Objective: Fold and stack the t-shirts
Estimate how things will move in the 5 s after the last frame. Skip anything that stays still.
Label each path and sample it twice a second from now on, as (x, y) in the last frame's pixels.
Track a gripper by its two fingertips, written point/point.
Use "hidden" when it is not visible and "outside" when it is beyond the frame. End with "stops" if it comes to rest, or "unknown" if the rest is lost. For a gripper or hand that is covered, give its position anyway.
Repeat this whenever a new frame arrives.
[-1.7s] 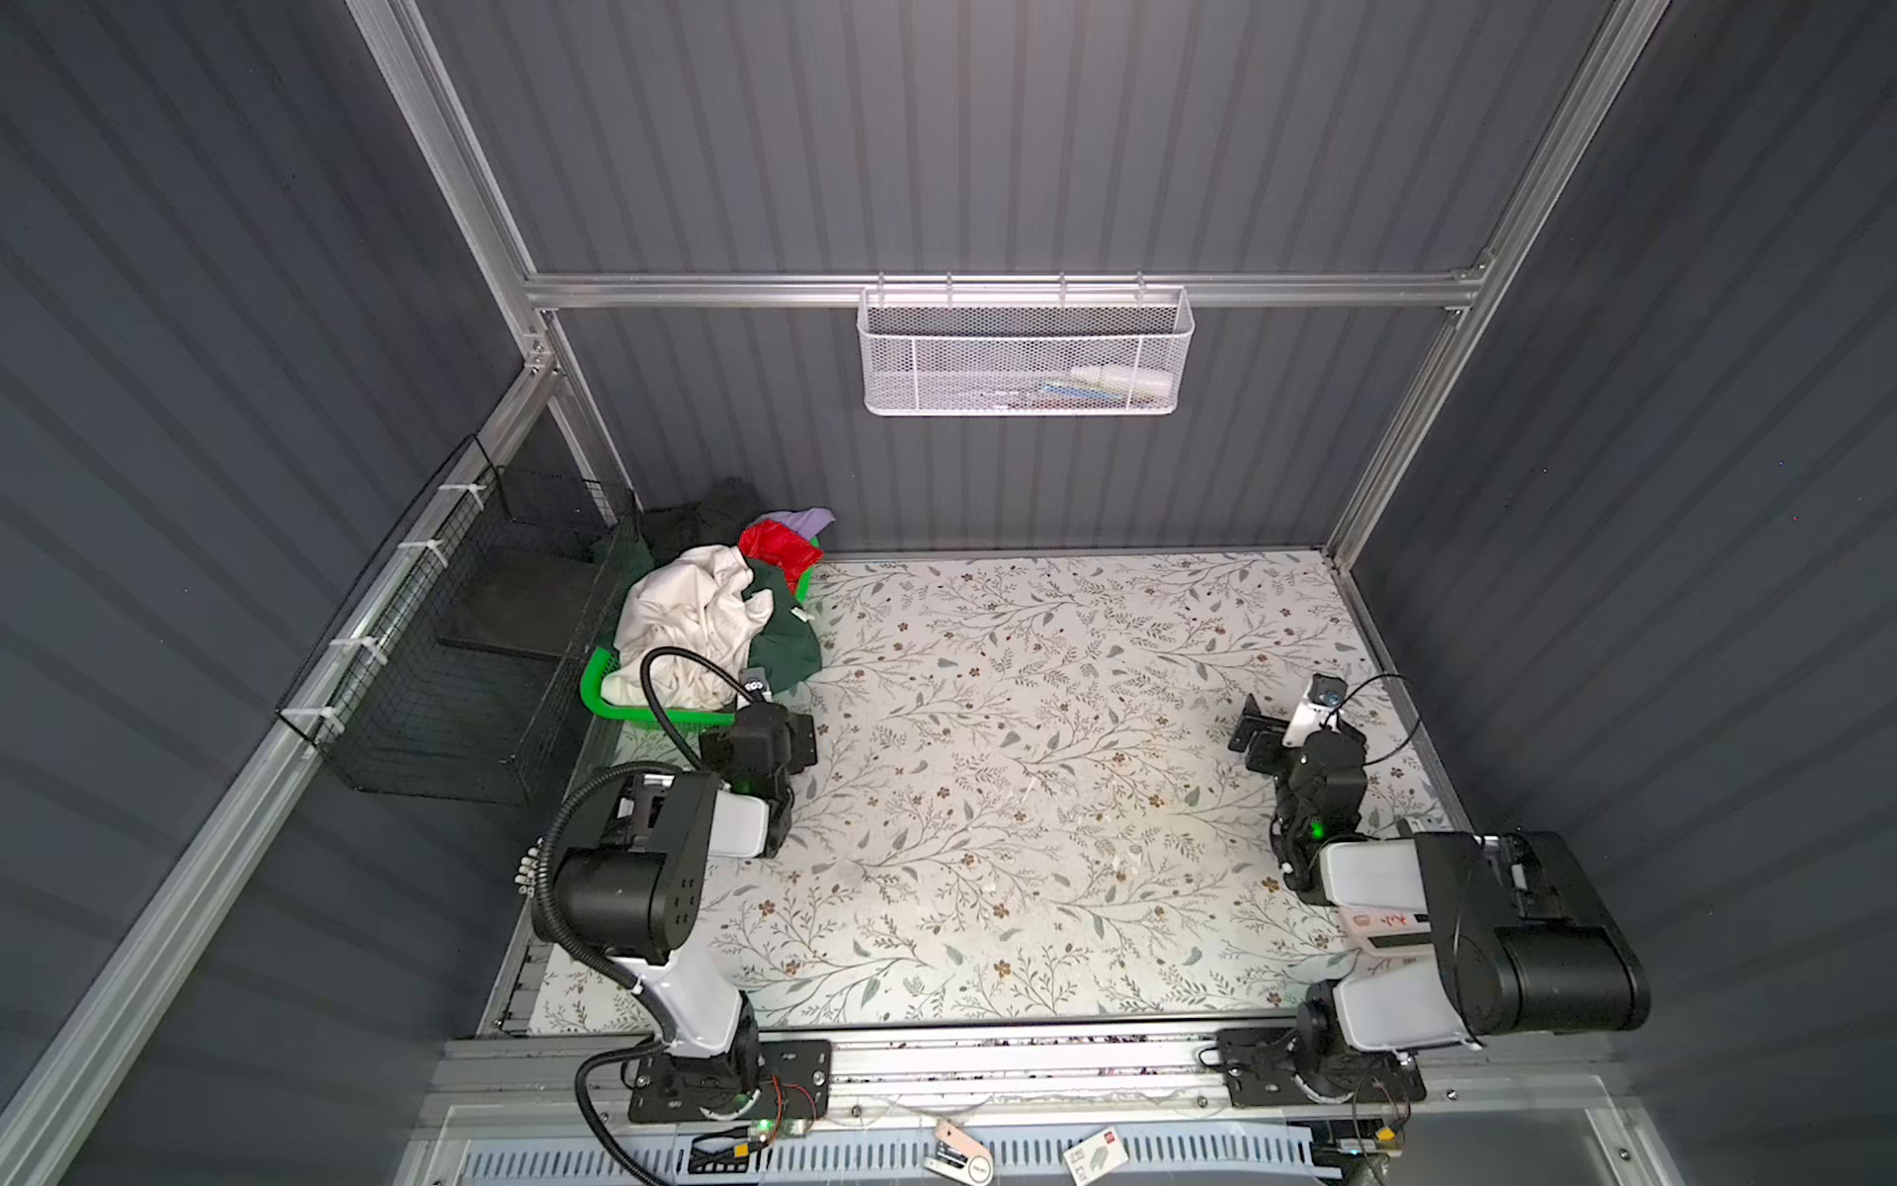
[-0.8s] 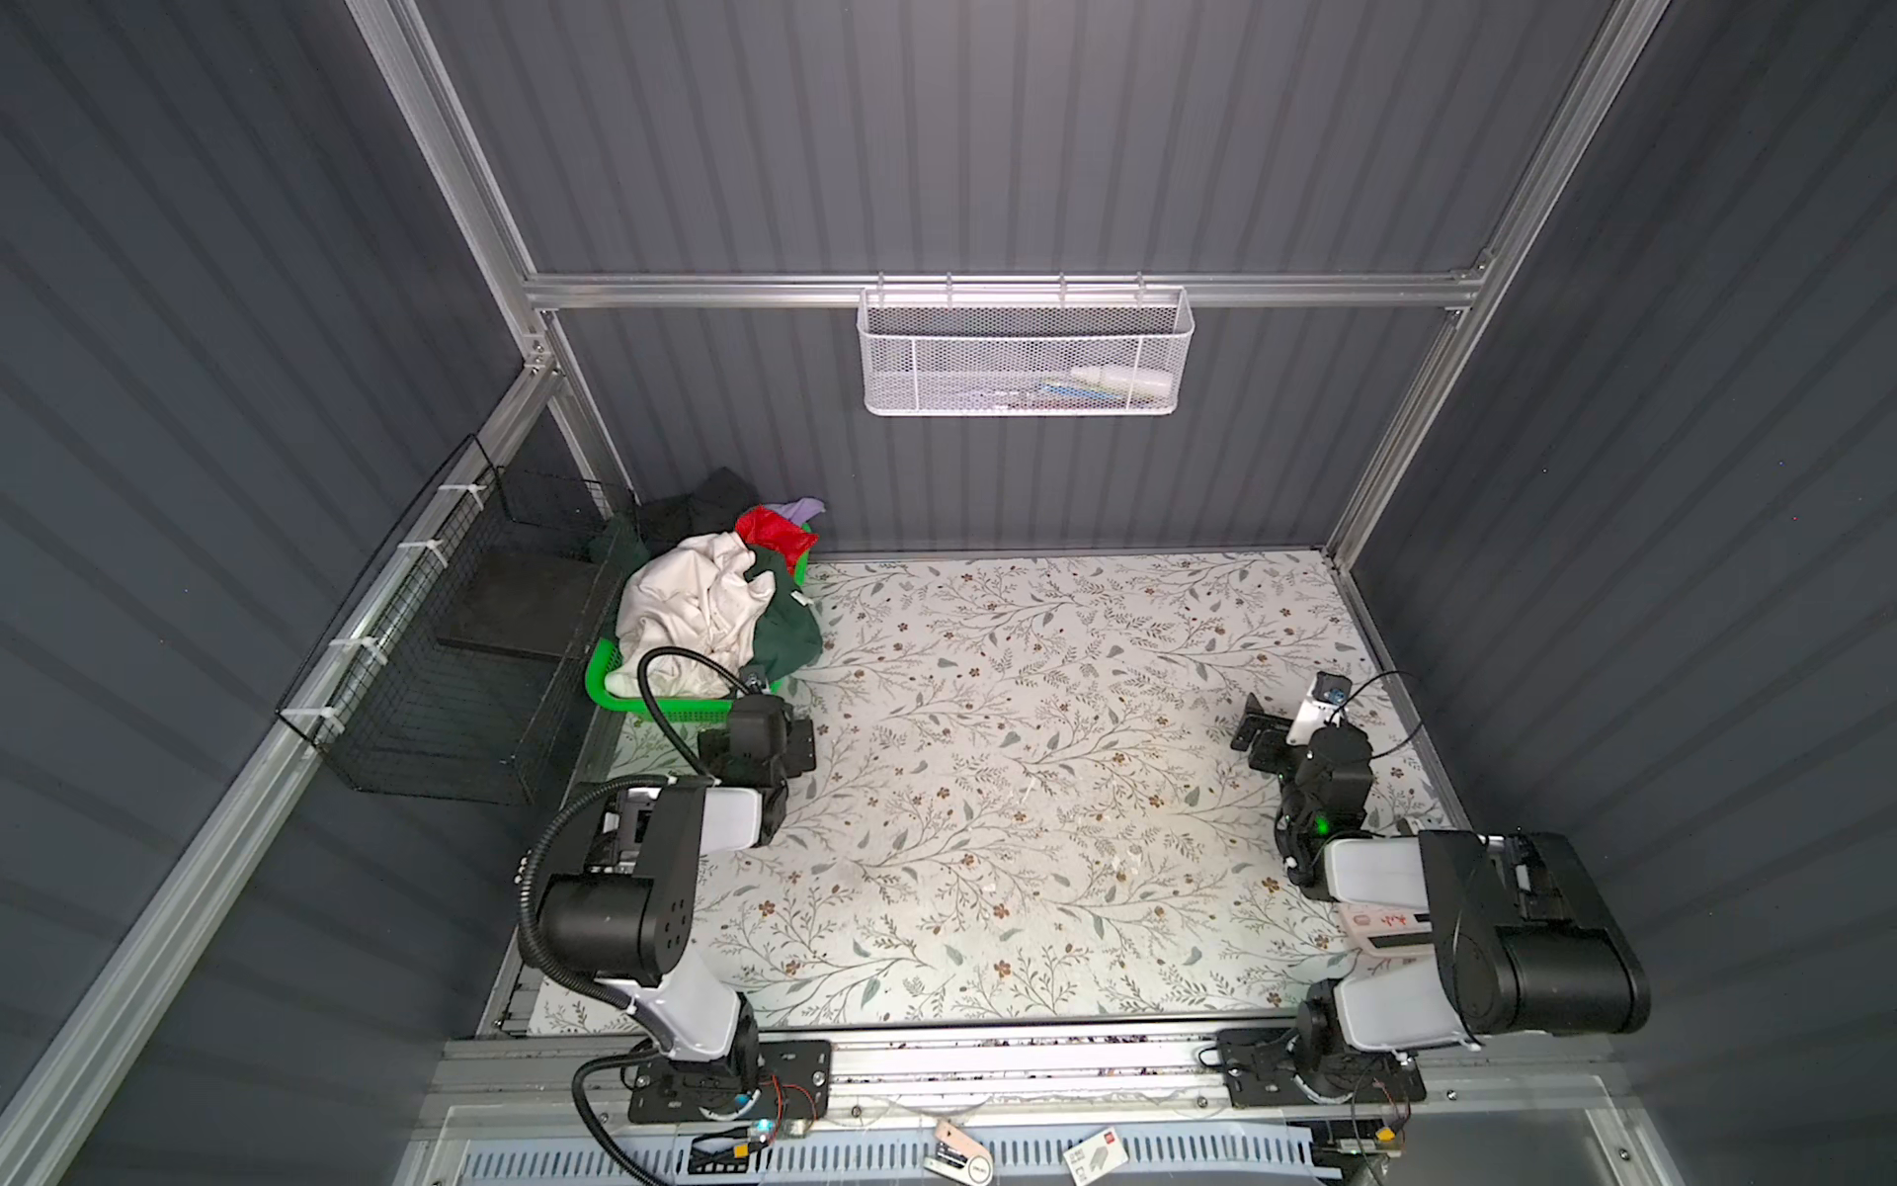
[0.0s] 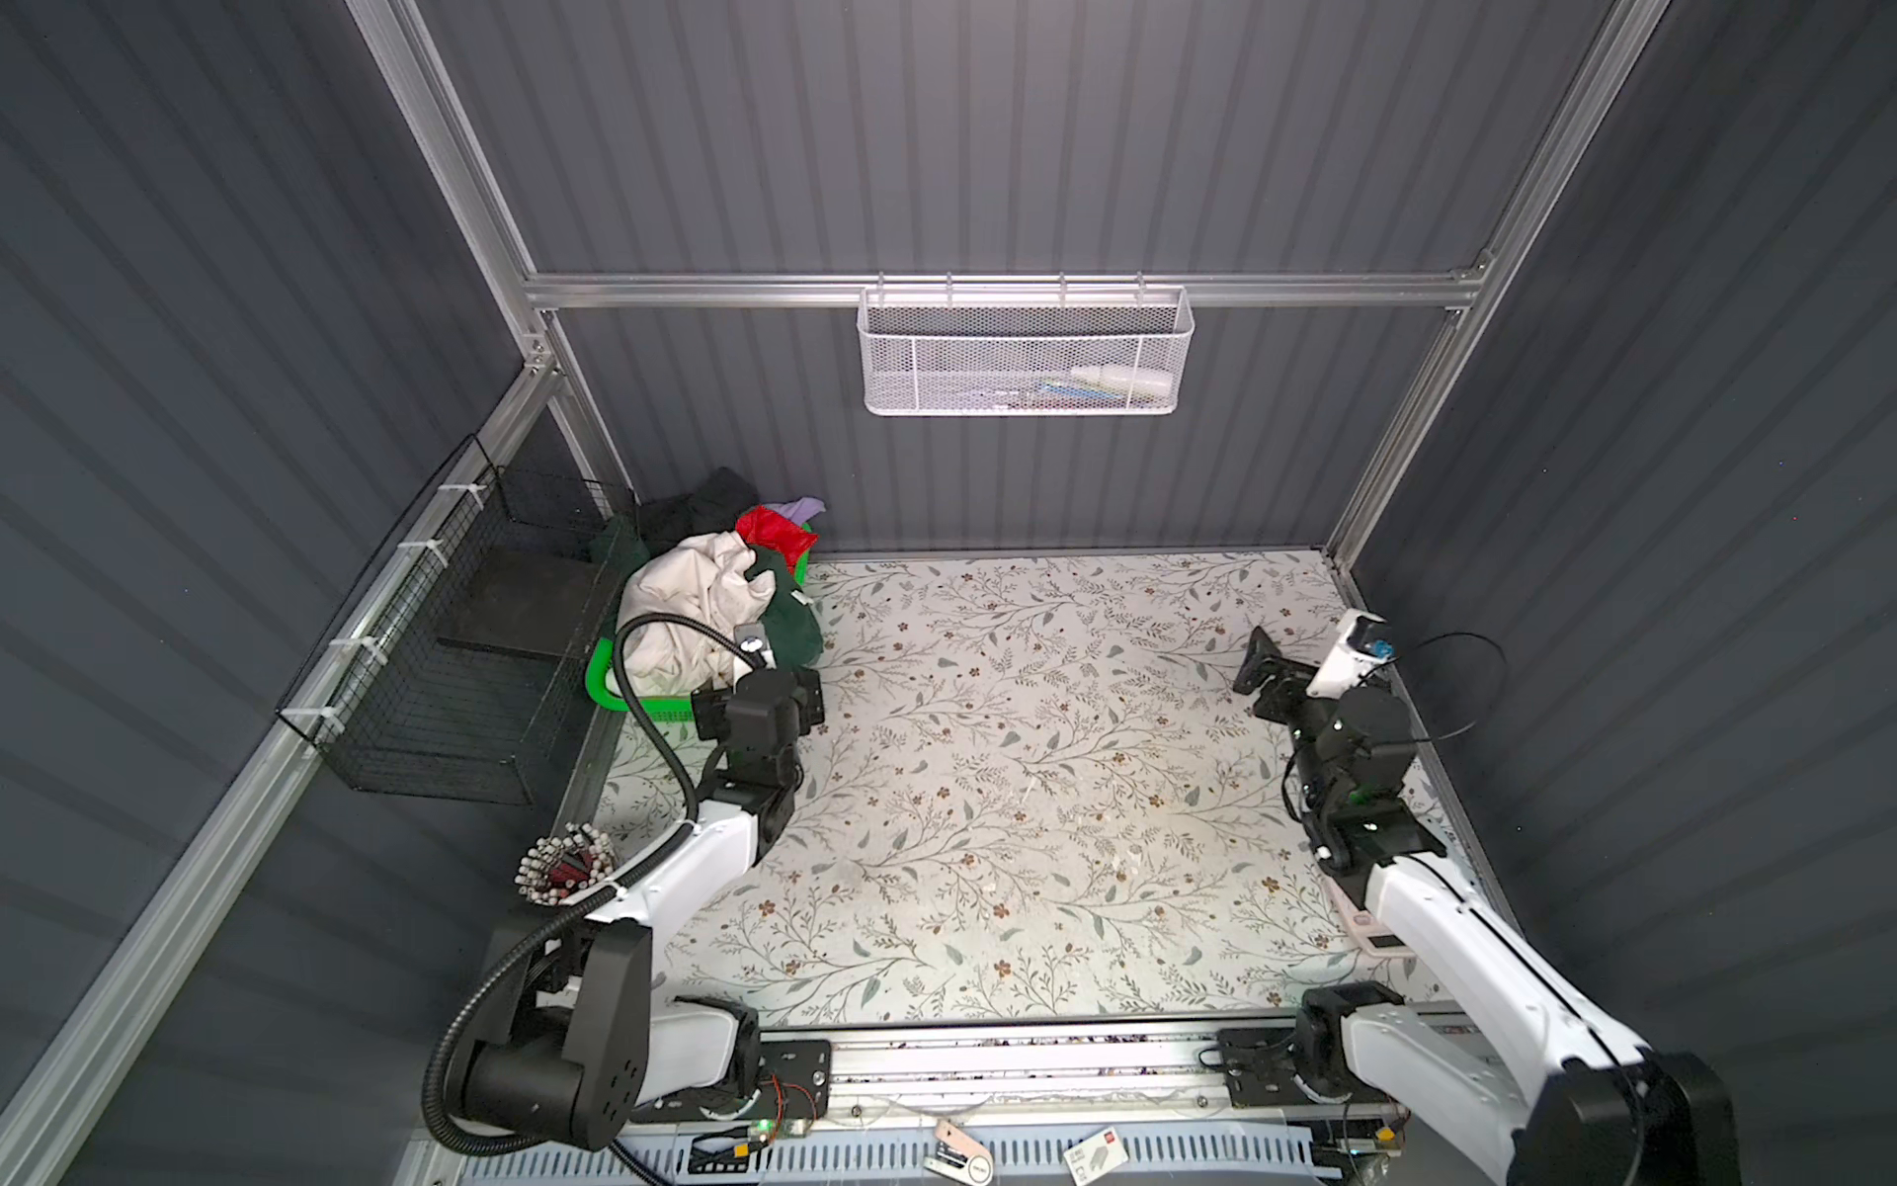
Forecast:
white t-shirt with black print: (688, 614) (685, 614) (682, 614) (679, 614) (679, 613) (683, 605) (715, 597) (839, 617) (1046, 679) (1064, 679) (1078, 679)
robot's left gripper: (717, 683)/(793, 670) (695, 599)/(775, 577) (675, 645)/(746, 618) (702, 663)/(757, 642) (729, 646)/(730, 645) (702, 587)/(703, 586) (718, 518)/(719, 518) (925, 479)/(926, 479) (1068, 516)/(1135, 534) (922, 609)/(995, 616) (854, 686)/(924, 679)
robot's right gripper: (1258, 631)/(1333, 651) (1244, 654)/(1309, 681) (1244, 672)/(1309, 698) (1258, 691)/(1329, 720) (1272, 699)/(1345, 732) (1261, 701)/(1330, 737) (1284, 708)/(1358, 740) (1287, 713)/(1361, 747) (1270, 726)/(1335, 761) (1162, 765)/(1219, 794) (1105, 761)/(1148, 780)

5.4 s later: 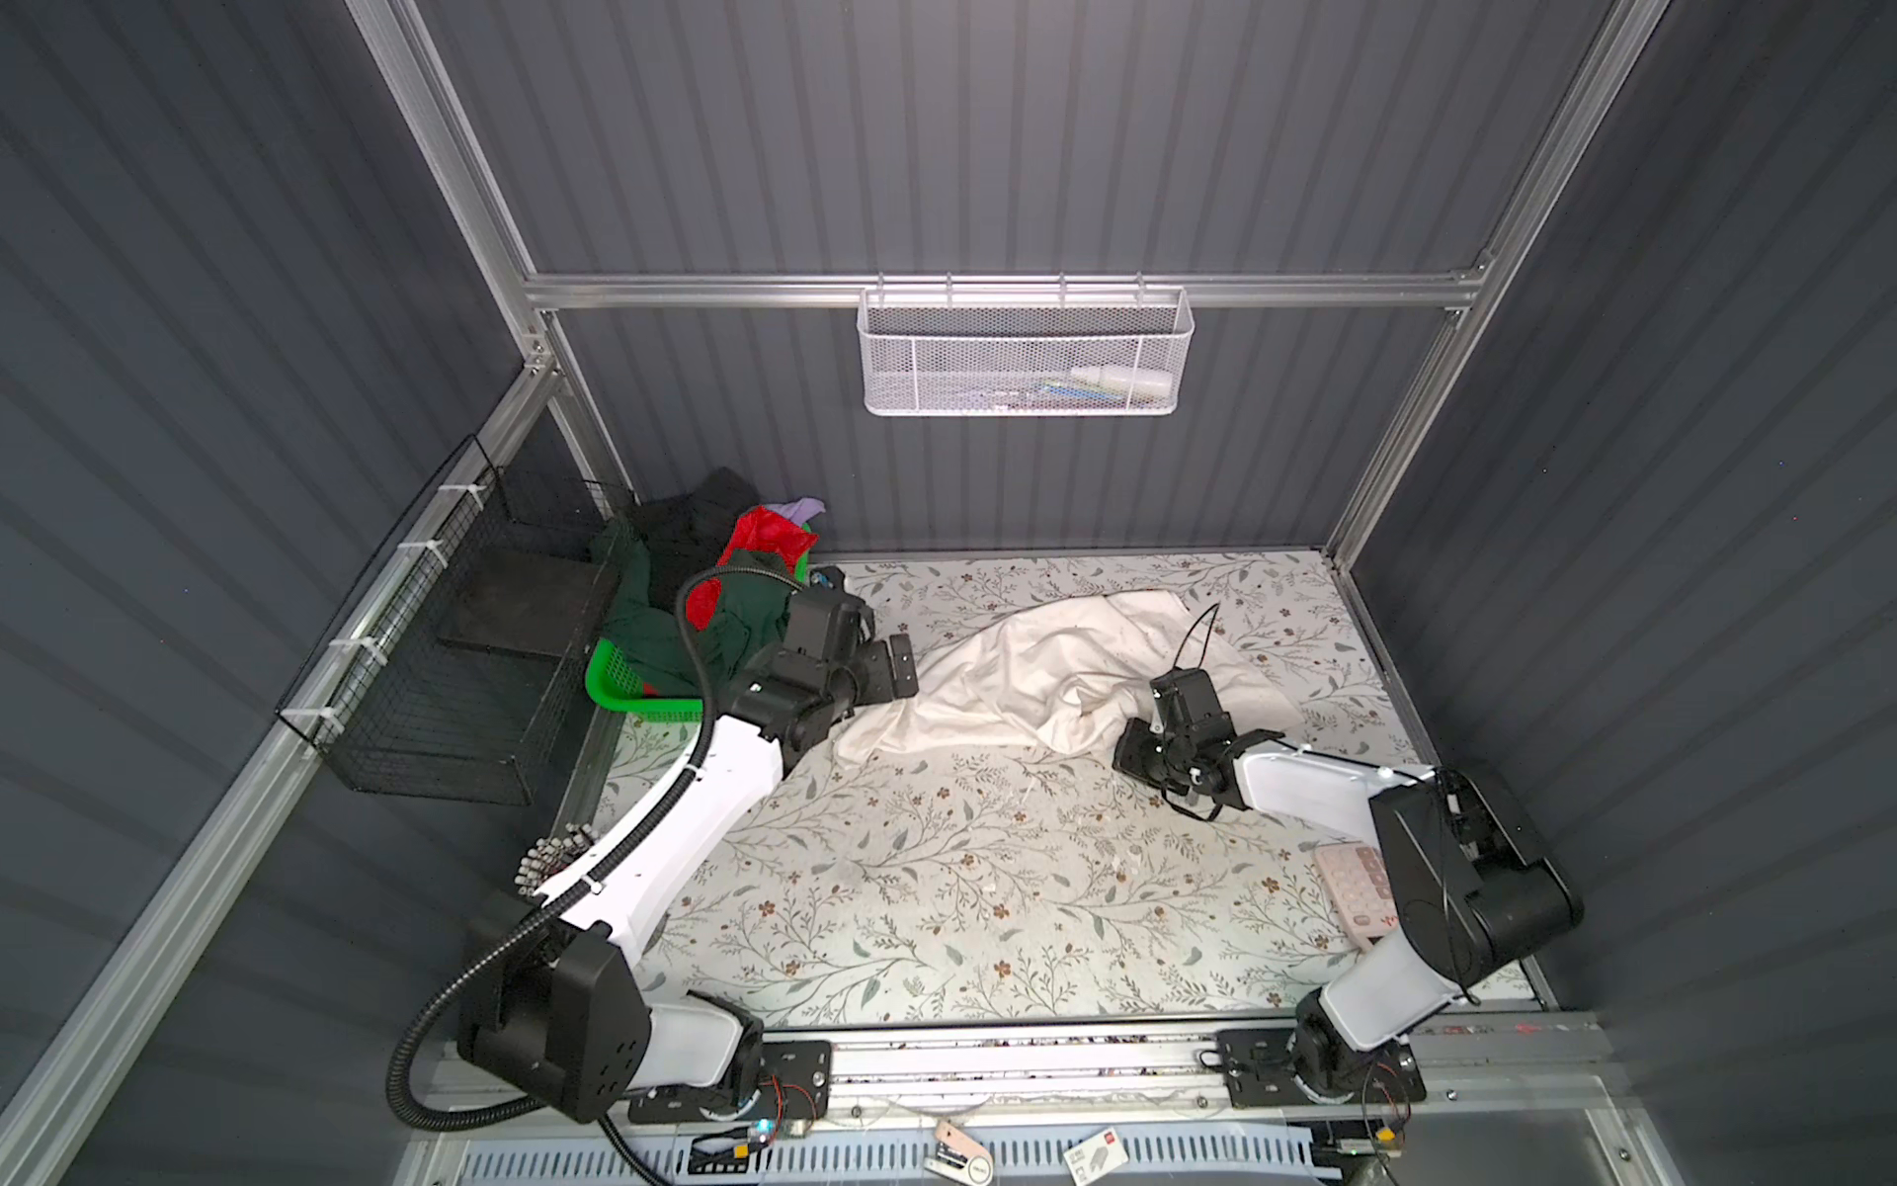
white t-shirt with black print: (1073, 679) (1079, 679) (1080, 693) (1078, 701) (1081, 704) (1100, 697) (1089, 704) (1029, 720) stops
robot's left gripper: (839, 666)/(912, 656) (894, 735)/(966, 735) (961, 772)/(1029, 774) (1015, 796)/(1081, 799) (1052, 765)/(1116, 772) (1063, 761)/(1071, 761) (955, 710)/(956, 710) (839, 670)/(853, 667) (866, 711)/(923, 709) (845, 722)/(911, 717) (858, 727)/(922, 729)
robot's right gripper: (1117, 752)/(1120, 754) (1136, 727)/(1136, 727) (1159, 747)/(1159, 747) (1135, 705)/(1135, 705) (1152, 705)/(1152, 706) (1165, 708)/(1165, 708) (1126, 736)/(1173, 755) (1144, 724)/(1208, 746) (1176, 703)/(1234, 733) (1171, 693)/(1210, 713) (1228, 701)/(1228, 701)

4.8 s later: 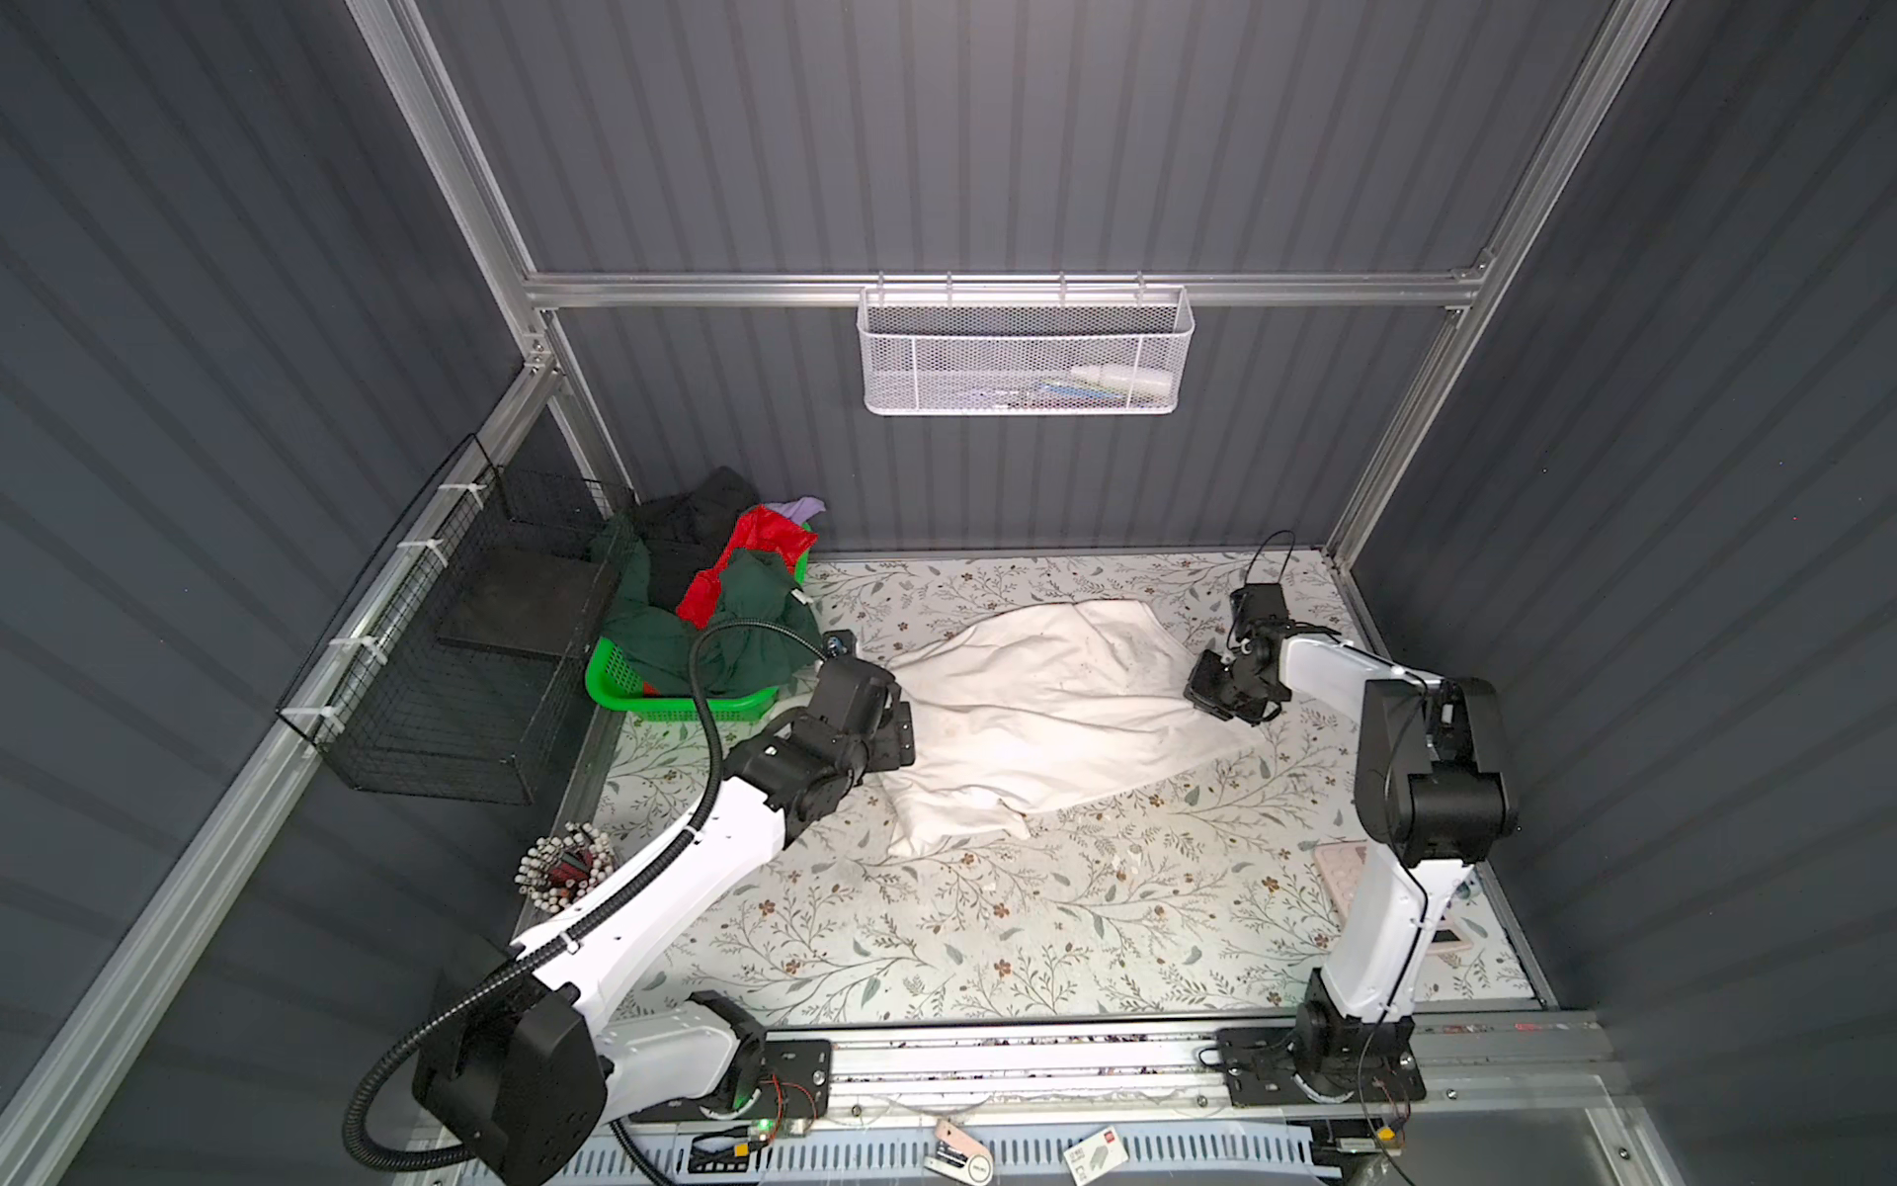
white t-shirt with black print: (1043, 720) (1043, 720) (1043, 720) (1039, 717) (1024, 671) (1028, 637) (1059, 646) (1069, 719) (1034, 779) (1027, 768) (1023, 762)
robot's left gripper: (841, 727)/(906, 722) (897, 771)/(962, 780) (890, 835)/(958, 835) (907, 837)/(951, 834) (934, 748)/(935, 747) (931, 480)/(932, 480) (851, 628)/(853, 629) (833, 493)/(835, 493) (933, 613)/(934, 613) (918, 579)/(941, 584) (872, 599)/(930, 612)
robot's right gripper: (1197, 704)/(1197, 704) (1249, 715)/(1260, 722) (1236, 728)/(1269, 755) (1232, 709)/(1250, 724) (1244, 674)/(1245, 674) (1301, 481)/(1302, 481) (1371, 638)/(1372, 638) (1441, 519)/(1442, 519) (1290, 646)/(1290, 647) (1256, 617)/(1256, 617) (1235, 612)/(1295, 641)

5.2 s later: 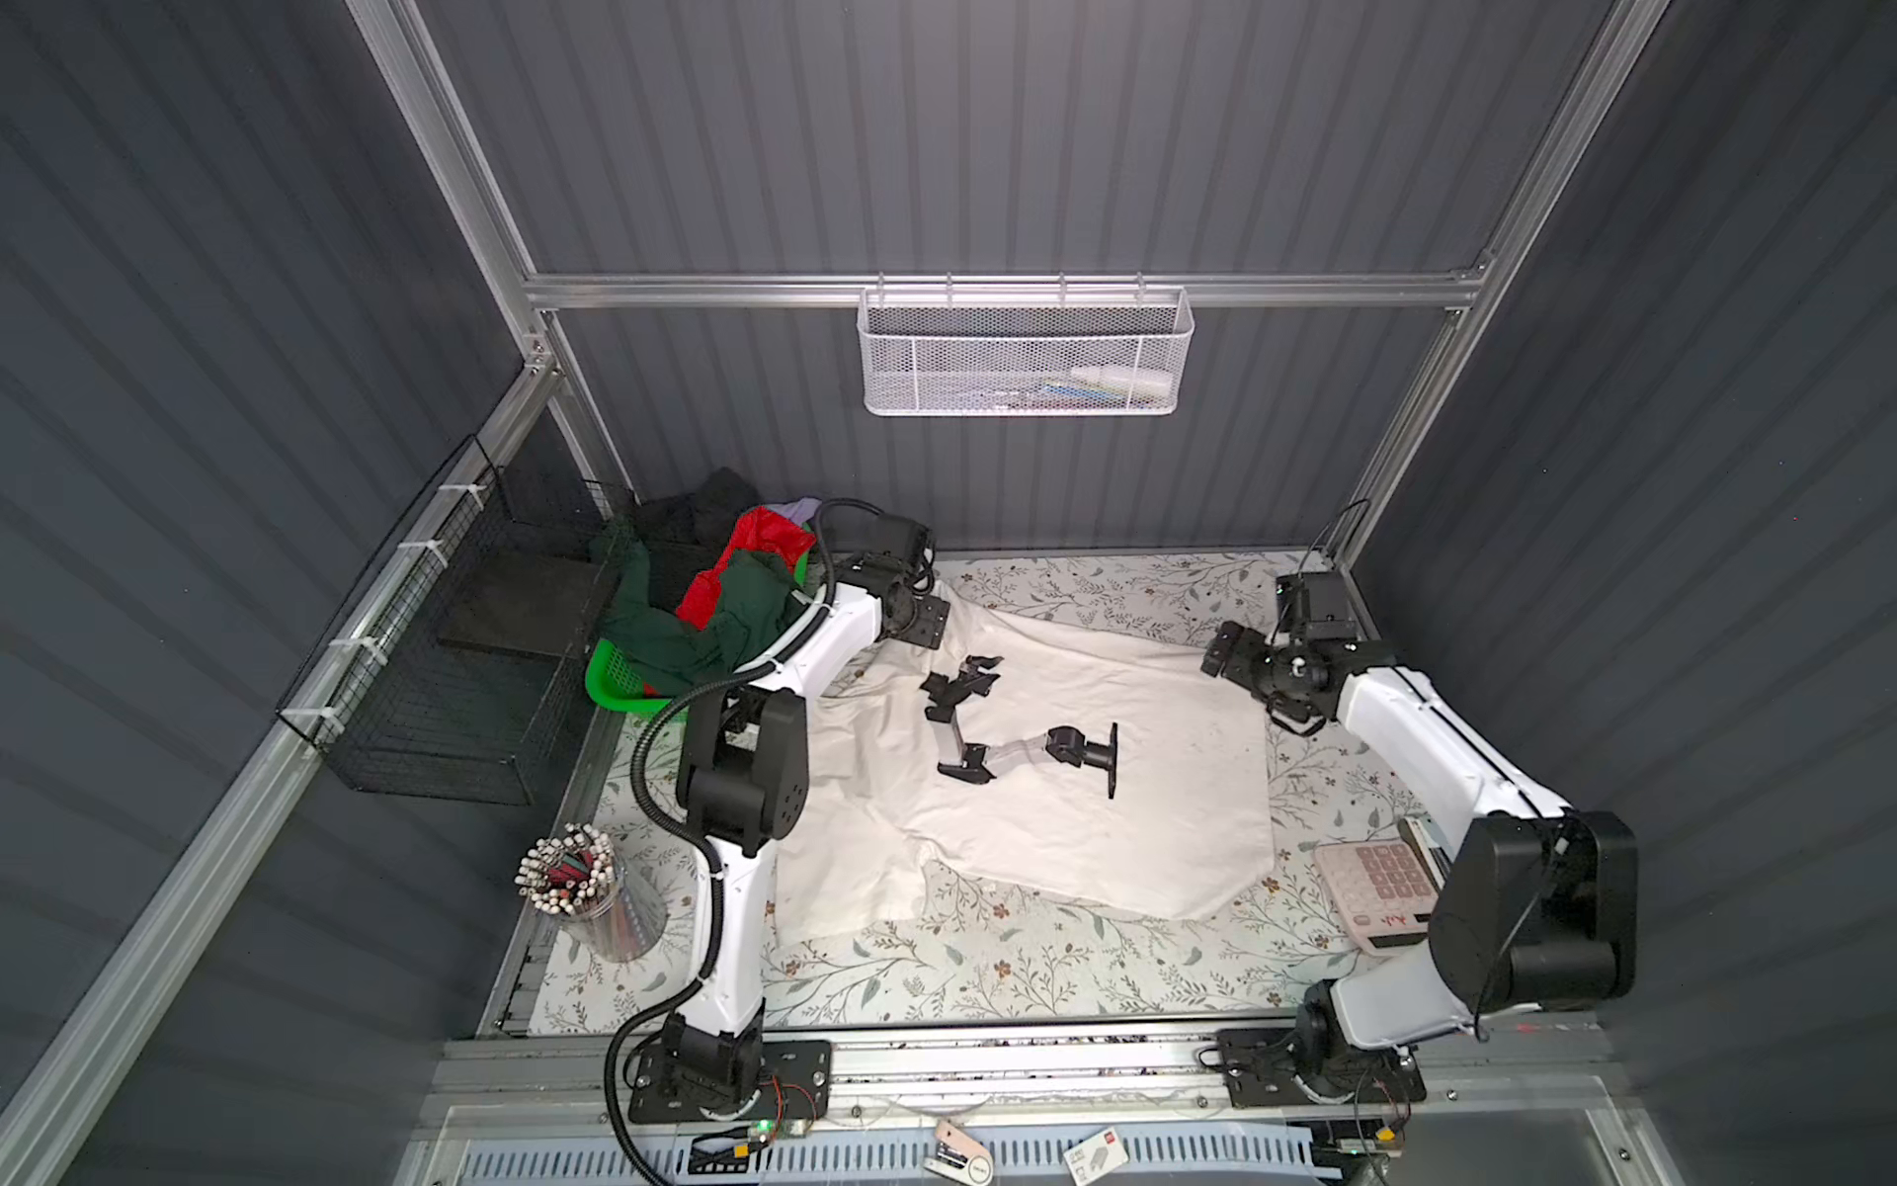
robot's left gripper: (896, 616)/(942, 628) (912, 667)/(947, 677) (900, 663)/(929, 672) (879, 659)/(899, 663) (863, 626)/(869, 627) (815, 621)/(850, 624) (813, 614)/(875, 611) (887, 610)/(948, 613) (928, 652)/(982, 657) (932, 639)/(982, 644) (946, 635)/(974, 637)
robot's right gripper: (1208, 655)/(1266, 686) (1168, 734)/(1225, 766) (1160, 750)/(1217, 782) (1160, 748)/(1218, 780) (1160, 747)/(1218, 779) (1159, 739)/(1217, 771) (1162, 718)/(1220, 748) (1191, 701)/(1250, 735) (1213, 660)/(1272, 695) stops

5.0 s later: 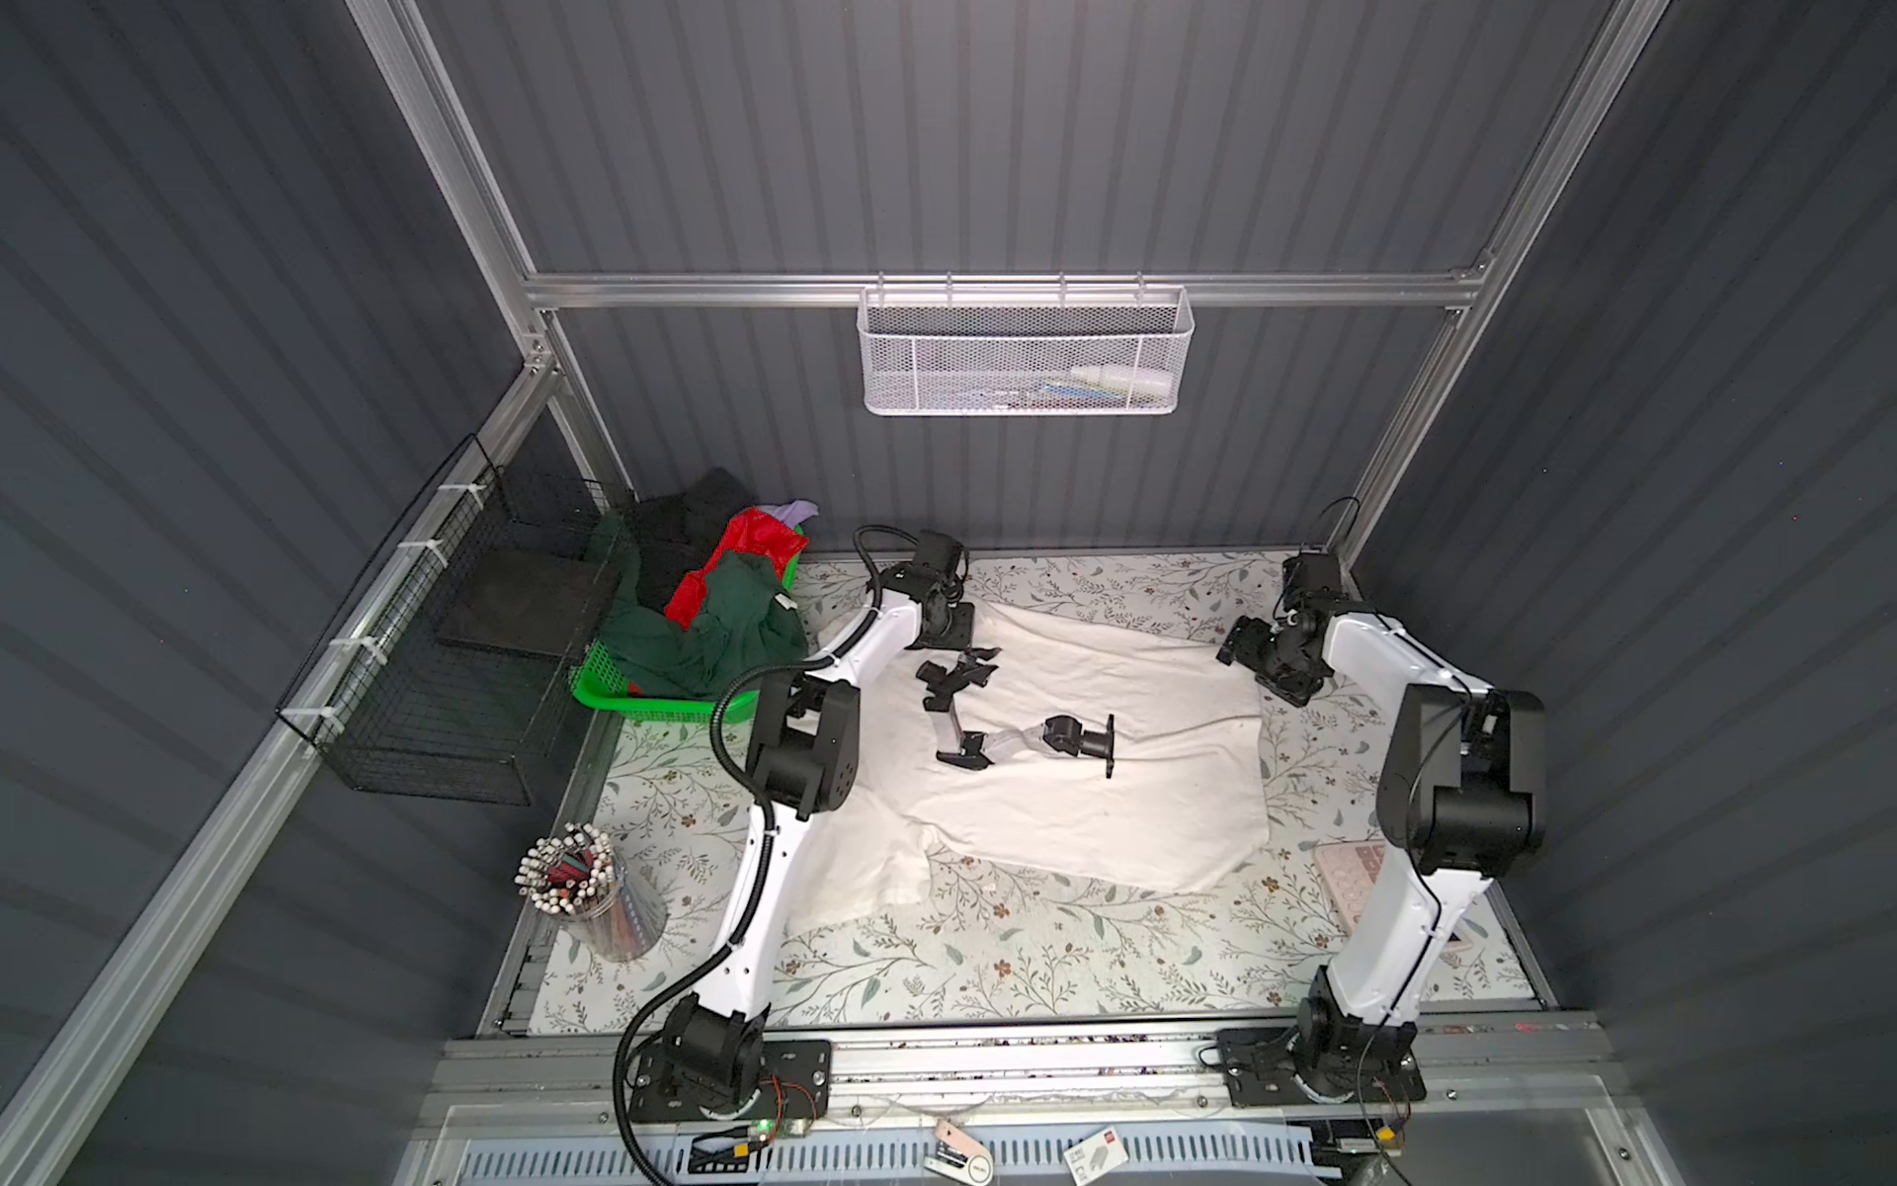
robot's left gripper: (946, 635)/(974, 637) (956, 616)/(963, 617) (945, 579)/(953, 580) (946, 571)/(954, 572) (950, 572)/(959, 573) (952, 573)/(962, 575) (951, 577)/(962, 579) (952, 576)/(963, 578) (948, 584)/(957, 586) (930, 595)/(937, 596) (910, 604)/(936, 607)
robot's right gripper: (1222, 657)/(1269, 685) (1217, 653)/(1252, 673) (1211, 664)/(1245, 685) (1211, 660)/(1244, 680) (1220, 643)/(1255, 659) (1213, 648)/(1244, 659) (1214, 659)/(1247, 670) (1215, 657)/(1237, 664) (1230, 660)/(1230, 660) (1253, 653)/(1253, 653) (1243, 674)/(1243, 674)

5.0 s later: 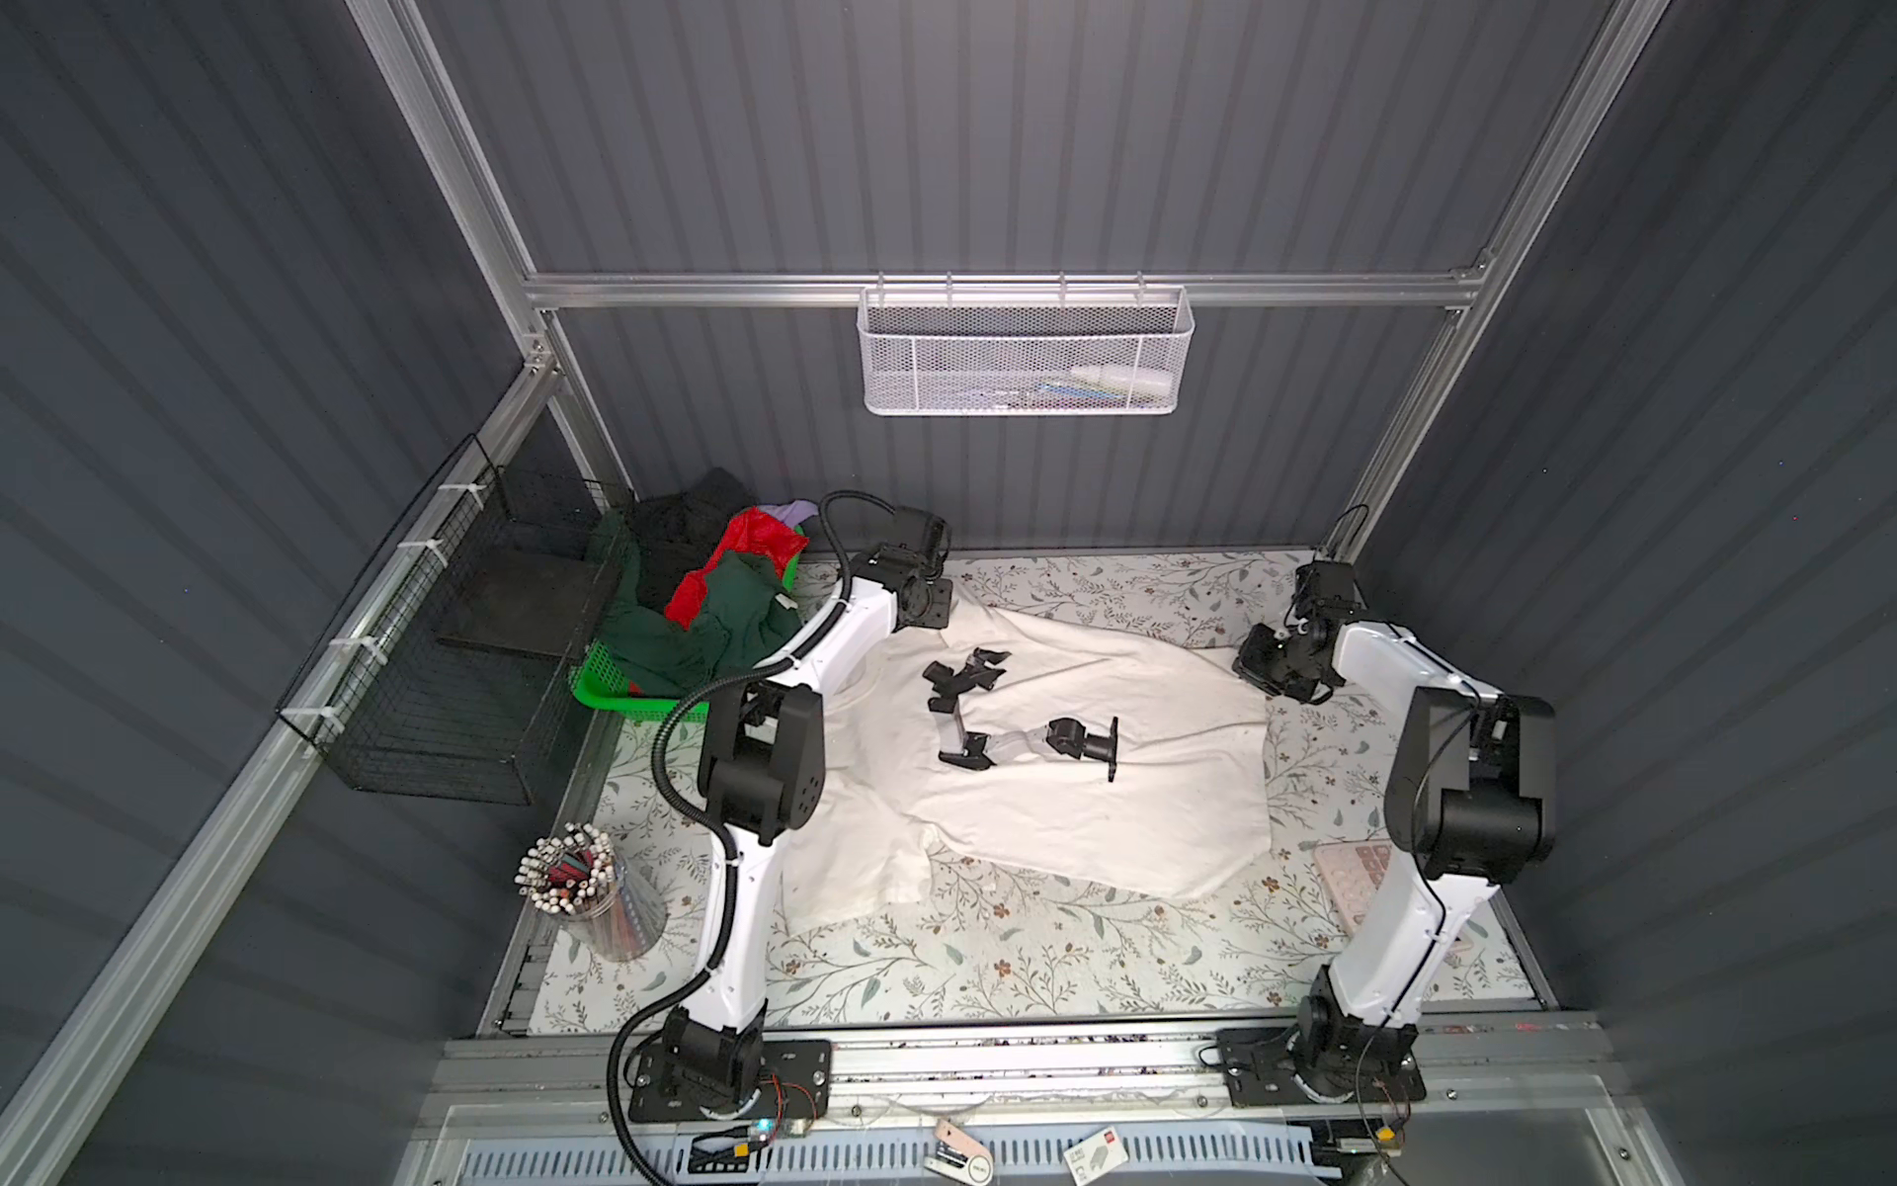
robot's left gripper: (910, 604)/(936, 607) (894, 624)/(918, 614) (920, 618)/(940, 607) (886, 611)/(902, 601) (872, 614)/(895, 599) (916, 612)/(942, 597) (919, 627)/(944, 613) (921, 621)/(945, 608) (920, 626)/(944, 613) stops

